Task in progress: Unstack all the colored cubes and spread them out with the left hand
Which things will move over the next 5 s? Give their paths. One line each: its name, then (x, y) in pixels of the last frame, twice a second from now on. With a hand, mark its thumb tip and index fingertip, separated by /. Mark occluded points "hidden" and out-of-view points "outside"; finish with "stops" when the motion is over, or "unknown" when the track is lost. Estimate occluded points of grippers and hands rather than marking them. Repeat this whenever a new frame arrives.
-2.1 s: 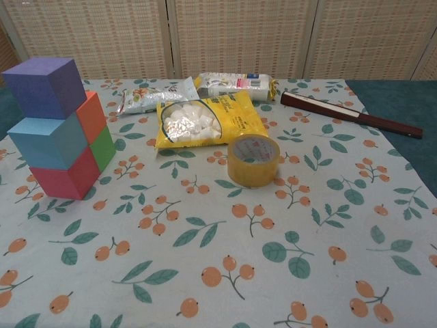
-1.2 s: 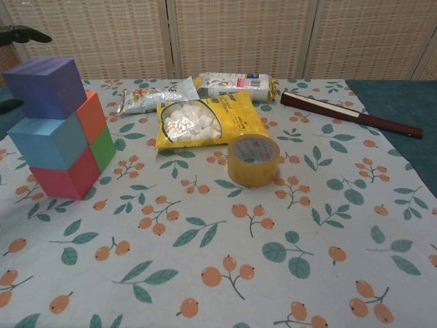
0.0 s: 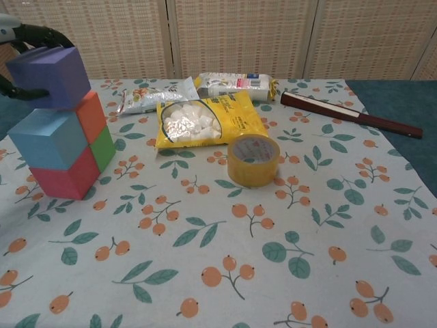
purple cube: (50, 78) (17, 96) (1, 193) (3, 208) (3, 213) stops
light blue cube: (50, 139) (50, 139) (50, 139) (50, 139) (50, 139) (50, 139) (75, 145) (123, 163) (140, 177) (140, 177) (149, 177)
pinkish red cube: (65, 172) (65, 172) (65, 172) (65, 172) (65, 172) (65, 172) (72, 171) (89, 172) (97, 175) stops
left robot hand: (48, 93)/(74, 49) (0, 113)/(37, 57) outside outside outside outside (35, 165)/(65, 98) (95, 173)/(131, 104) (130, 192)/(170, 132) (132, 200)/(169, 147) (144, 197)/(179, 141)

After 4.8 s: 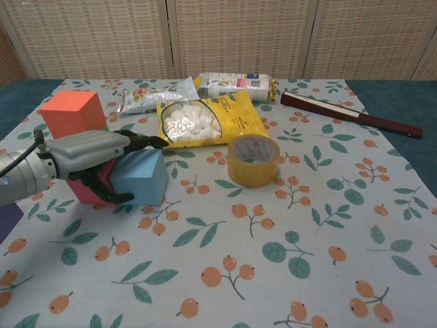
light blue cube: (139, 177) (164, 177) (185, 207) (191, 225) (189, 228) stops
orange cube: (74, 117) (74, 117) (74, 117) (74, 117) (74, 117) (75, 115) (81, 99) (93, 75) (87, 79) (44, 114) (24, 136)
green cube: (87, 147) (87, 147) (87, 147) (87, 147) (87, 147) (87, 146) (90, 140) (100, 126) stops
left robot hand: (133, 197)/(168, 144) (159, 197)/(195, 137) (166, 232)/(213, 167) (133, 179)/(176, 113) (86, 118)/(117, 64) (81, 123)/(109, 81) (92, 105)/(109, 81) (107, 81)/(117, 59) (100, 85)/(110, 64) (54, 121)/(68, 99) (27, 140)/(47, 107)

